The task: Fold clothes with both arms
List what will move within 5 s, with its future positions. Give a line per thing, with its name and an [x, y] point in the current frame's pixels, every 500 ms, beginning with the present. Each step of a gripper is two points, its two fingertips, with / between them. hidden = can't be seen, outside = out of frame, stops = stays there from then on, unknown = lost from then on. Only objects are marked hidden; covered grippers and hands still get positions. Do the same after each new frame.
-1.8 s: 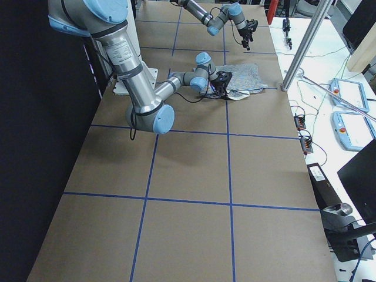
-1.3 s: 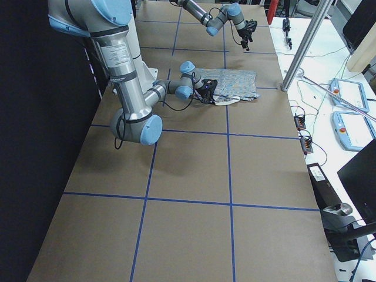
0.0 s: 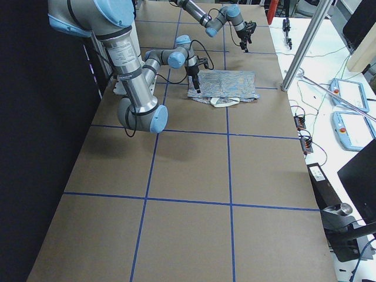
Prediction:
robot's left gripper: [250, 45]/[247, 53] [249, 46]/[246, 54] [248, 47]/[245, 55] [248, 47]/[245, 55] [248, 47]/[245, 55] [248, 47]/[245, 55] [247, 47]/[244, 54] [241, 45]/[238, 51] [229, 50]/[228, 55] [202, 58]/[204, 62] [190, 67]/[192, 70]
robot's right gripper: [198, 86]/[199, 93] [191, 90]/[194, 94] [190, 91]/[192, 94] [191, 93]/[192, 94] [194, 96]/[194, 96] [190, 102]/[190, 102] [195, 92]/[196, 98] [208, 78]/[208, 89] [211, 76]/[209, 88] [211, 83]/[207, 93] [211, 82]/[207, 93]

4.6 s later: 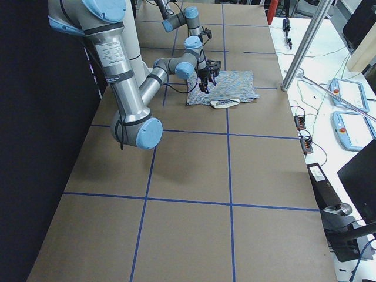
robot's left gripper: [200, 59]/[202, 63] [190, 67]/[192, 70] [189, 69]/[191, 72] [189, 70]/[191, 73] [188, 72]/[189, 75] stops
robot's right gripper: [211, 83]/[207, 93] [211, 82]/[208, 93] [212, 82]/[208, 93] [212, 82]/[208, 93] [212, 83]/[208, 94] [212, 83]/[208, 94] [212, 83]/[208, 94] [207, 82]/[202, 92] [202, 89]/[196, 97] [199, 93]/[194, 98] [197, 95]/[192, 100]

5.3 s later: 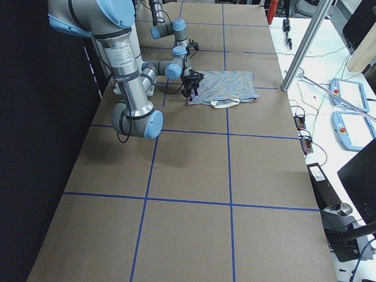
striped shirt: [222, 88] [222, 88] [222, 88] [222, 88] [222, 88] [222, 88] [221, 87] [221, 87] [221, 86] [209, 82] [200, 80]
robot's left gripper: [188, 74]/[188, 74] [188, 74]/[188, 74] [188, 74]/[188, 74] [188, 74]/[188, 74] [188, 74]/[188, 74] [188, 74]/[188, 74] [188, 74]/[188, 74] [188, 74]/[188, 74] [188, 69]/[188, 70] [180, 47]/[180, 47] [182, 45]/[182, 45]
robot's right gripper: [196, 96]/[191, 101] [195, 96]/[190, 101] [194, 98]/[193, 100] [194, 98]/[194, 98] [196, 97]/[192, 101] [196, 97]/[192, 102] [195, 98]/[192, 102] [194, 100]/[194, 100] [194, 95]/[194, 95] [185, 76]/[185, 77] [185, 72]/[184, 72]

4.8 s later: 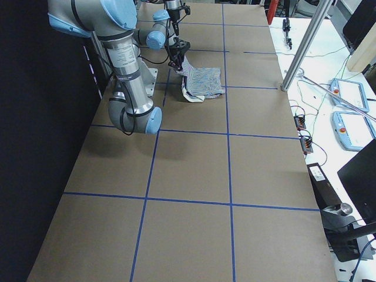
striped shirt: [199, 79] [202, 80] [206, 81] [206, 81] stops
robot's left gripper: [178, 43]/[178, 43] [196, 48]/[196, 48] [209, 54]/[209, 54] [215, 62]/[215, 62] [215, 62]/[215, 63] [216, 56]/[215, 61] [216, 54]/[215, 60] [217, 44]/[215, 50] [217, 39]/[215, 45] stops
robot's right gripper: [182, 71]/[181, 72] [199, 72]/[198, 72] [216, 80]/[215, 81] [218, 87]/[217, 87] [218, 87]/[217, 88] [218, 77]/[215, 83] [203, 74]/[202, 82] [201, 75]/[201, 83] [206, 76]/[206, 84] [220, 75]/[220, 82] [233, 75]/[233, 82]

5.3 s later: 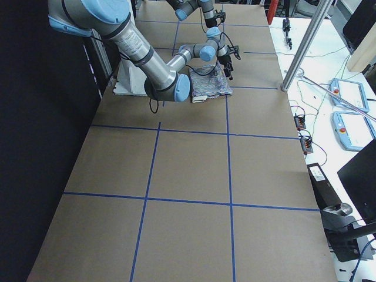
robot's left gripper: [217, 39]/[215, 46] [217, 40]/[215, 46] [216, 40]/[215, 46] [216, 40]/[215, 46] [216, 40]/[215, 46] [216, 40]/[215, 46] [216, 40]/[215, 47] [217, 42]/[216, 48] [219, 51]/[220, 57] [222, 60]/[222, 66] [221, 65]/[220, 70]
robot's right gripper: [232, 72]/[231, 80] [227, 80]/[227, 87] [227, 85]/[226, 89] [222, 83]/[222, 87] [219, 86]/[219, 89] [221, 87]/[221, 88] [225, 91]/[225, 91] [227, 88]/[227, 92] [229, 75]/[229, 84] stops

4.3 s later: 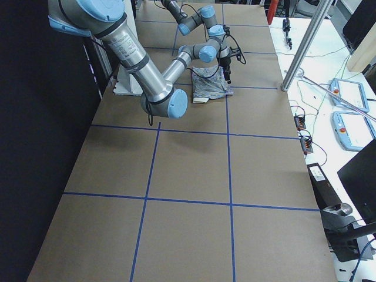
striped shirt: [210, 83] [210, 83] [210, 83] [210, 83] [210, 83] [211, 83] [212, 81] [214, 79] stops
robot's left gripper: [221, 56]/[221, 61] [221, 64]/[221, 69] [221, 66]/[220, 71] [220, 67]/[220, 71] [221, 68]/[221, 72] [221, 69]/[221, 70] [223, 68]/[223, 68] [228, 63]/[228, 63] [225, 52]/[224, 57] [219, 24]/[215, 30] [214, 0]/[210, 7]
robot's right gripper: [229, 75]/[229, 84] [229, 76]/[229, 85] [229, 78]/[229, 86] [228, 79]/[228, 87] [228, 79]/[228, 88] [228, 80]/[228, 89] [228, 81]/[228, 90] [228, 82]/[228, 91] [228, 86]/[229, 95] [224, 113]/[228, 124] [207, 155]/[209, 171]

